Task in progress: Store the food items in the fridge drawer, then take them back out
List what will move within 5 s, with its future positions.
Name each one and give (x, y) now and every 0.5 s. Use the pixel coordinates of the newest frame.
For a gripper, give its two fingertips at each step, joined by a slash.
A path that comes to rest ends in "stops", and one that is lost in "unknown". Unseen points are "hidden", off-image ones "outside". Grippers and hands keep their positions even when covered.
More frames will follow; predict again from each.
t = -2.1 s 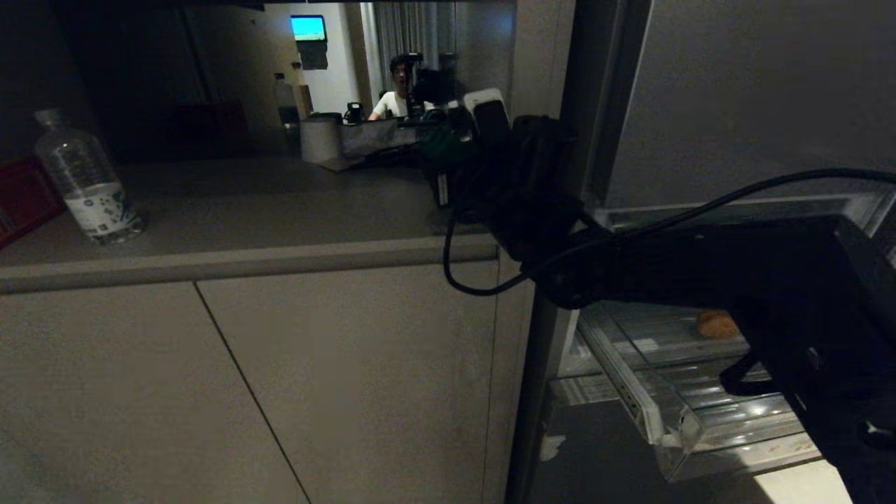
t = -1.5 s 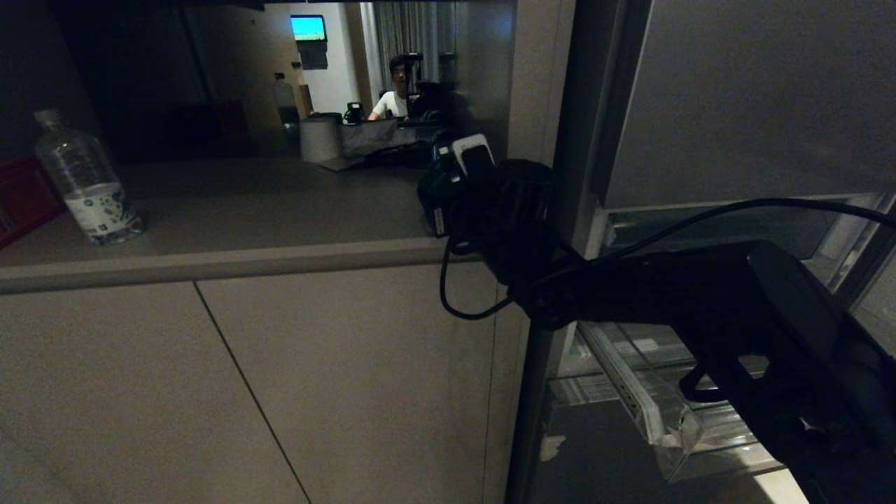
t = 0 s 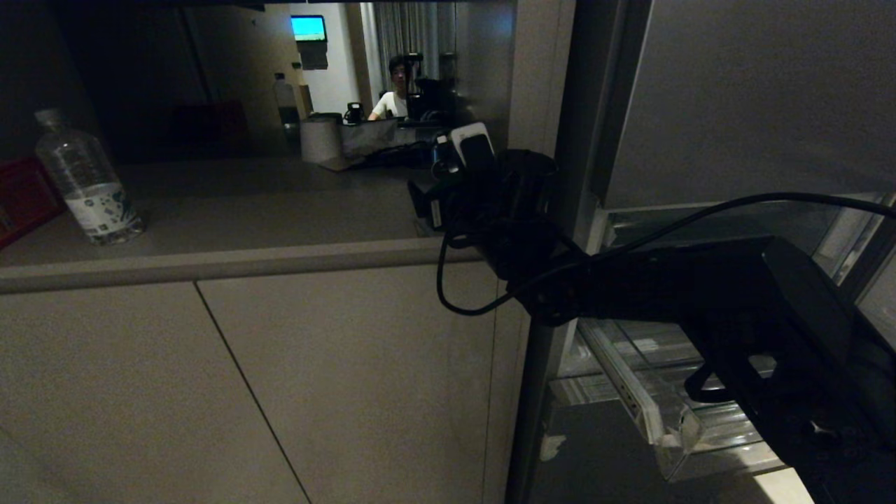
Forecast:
robot's right gripper: (412, 180)/(474, 161) (412, 184)/(474, 164) (413, 187)/(474, 166) (410, 175)/(474, 155) (405, 162)/(472, 141) (413, 180)/(483, 156) (421, 196)/(489, 178) (411, 212)/(473, 194) (408, 210)/(467, 196) (411, 202)/(470, 190) (431, 215)/(474, 203)

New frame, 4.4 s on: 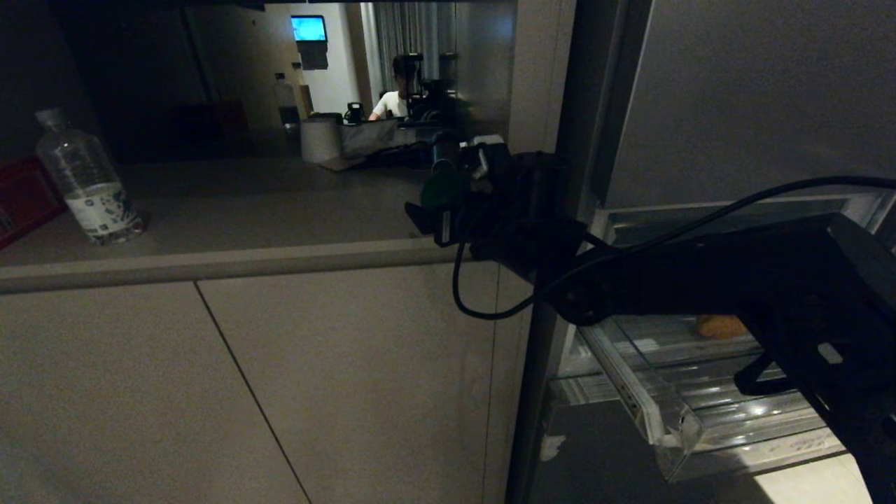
robot's right gripper: (410, 203)/(468, 192) (422, 210)/(472, 197) (522, 278)/(524, 277) (732, 339)/(750, 337) (768, 341)/(834, 345) (725, 319)/(792, 324) (714, 313)/(778, 316) (701, 312)/(760, 316) (695, 318)/(753, 322) (692, 317)/(749, 321) (689, 318)/(745, 322)

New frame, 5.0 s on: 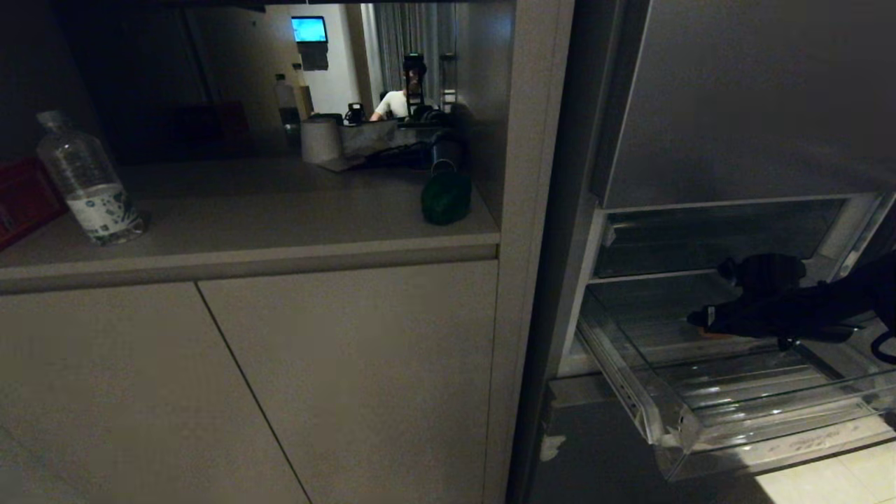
brown potato: (722, 323) (724, 321) (734, 319) (759, 322) (707, 310) (617, 291) (533, 264) (453, 232) (404, 214) (402, 209) (406, 175)
robot's right gripper: (689, 318)/(745, 322) (694, 317)/(739, 320) (703, 317)/(751, 321) (722, 321)/(779, 322) (719, 338)/(780, 332) (610, 333)/(653, 306) (452, 225)/(505, 206) (384, 181)/(439, 169) (376, 218)/(426, 197) (376, 201)/(427, 179) (377, 168)/(434, 146)

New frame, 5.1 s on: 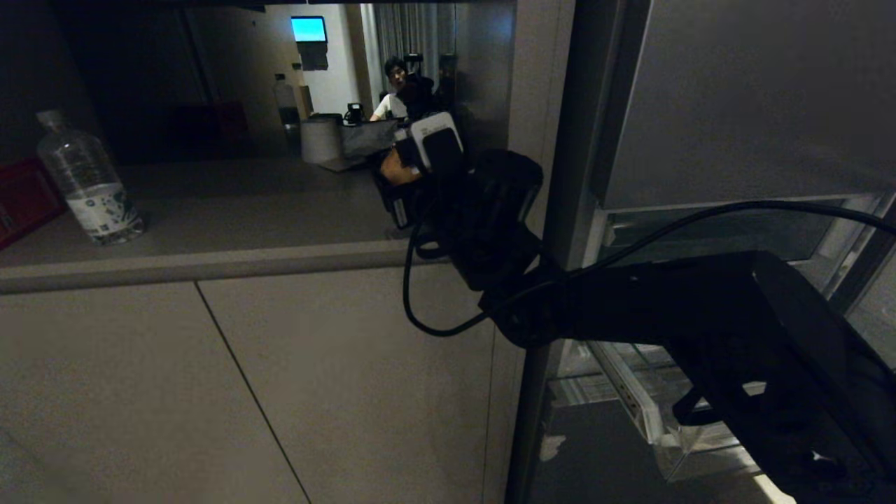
brown potato: (406, 171) (407, 164) (409, 165) (411, 166) (414, 164) (411, 163) (435, 157) (472, 161) (486, 174) (488, 185) (491, 193)
clear plastic fridge drawer: (739, 370) (739, 370) (739, 370) (739, 370) (737, 369) (805, 407) (851, 433) stops
robot's right gripper: (378, 165)/(434, 143) (379, 158)/(437, 137) (381, 160)/(438, 138) (383, 162)/(439, 139) (384, 158)/(441, 134) (385, 157)/(442, 132) (413, 153)/(469, 133) (455, 149)/(509, 132) (465, 168)/(516, 159) (462, 182)/(510, 172) (464, 187)/(517, 176)

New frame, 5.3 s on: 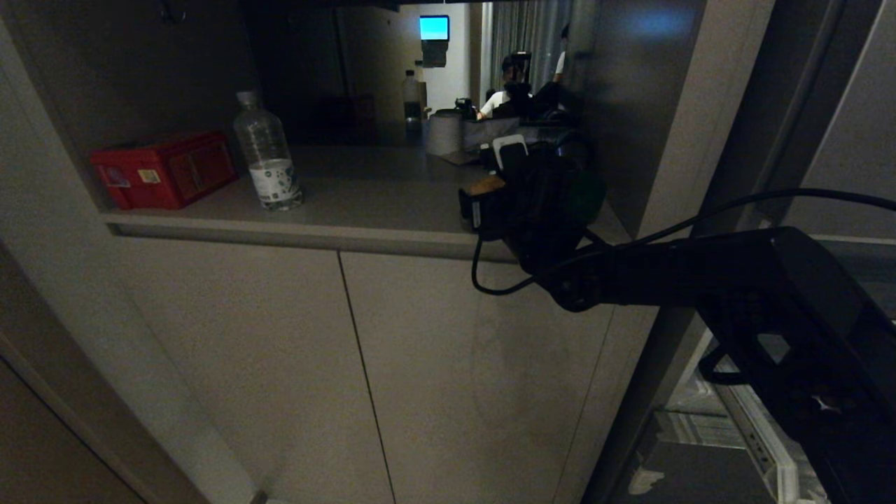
green bell pepper: (577, 199) (577, 199) hidden hidden (577, 199) (507, 198) (373, 204) (316, 209) (301, 211) stops
brown potato: (493, 195) hidden hidden (501, 203) (501, 203) (435, 206) (295, 221) (231, 231) (214, 234) stops
clear plastic fridge drawer: (853, 434) (853, 434) (853, 434) (853, 434) (853, 434) (793, 400) (663, 351) (609, 339) (593, 335) (589, 331) (578, 318)
robot's right gripper: (463, 188)/(518, 177) (462, 188)/(520, 177) (467, 160)/(530, 150) (489, 181)/(522, 173) (597, 259)/(598, 259) (674, 300)/(676, 300) (701, 319)/(703, 319) (723, 371)/(725, 371) (670, 402)/(672, 401) (629, 385)/(630, 385) (601, 347)/(602, 347)

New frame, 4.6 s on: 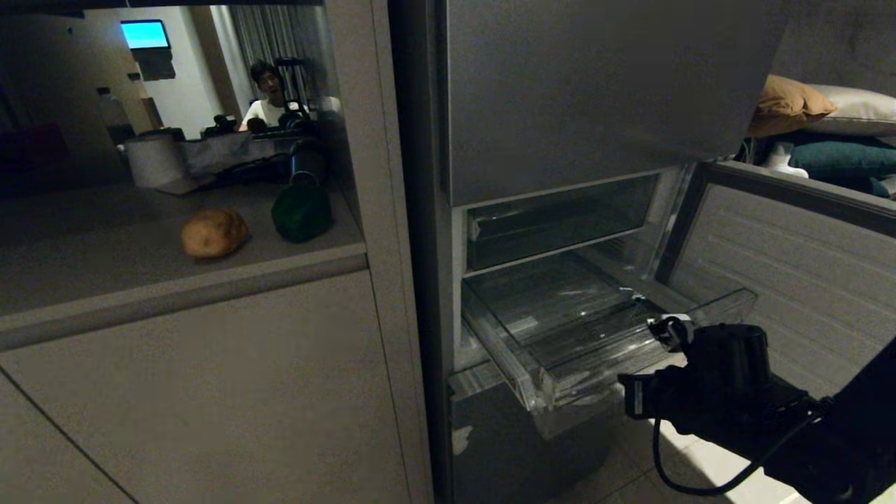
clear plastic fridge drawer: (588, 330) (575, 315) (563, 300) (552, 288) stops
robot's right gripper: (623, 378)/(625, 378) (595, 339)/(596, 338) (569, 303)/(569, 303) (562, 281)/(563, 281) (569, 283)/(570, 283) (607, 325)/(608, 325) (727, 330)/(729, 330) (875, 324)/(877, 324) outside outside outside

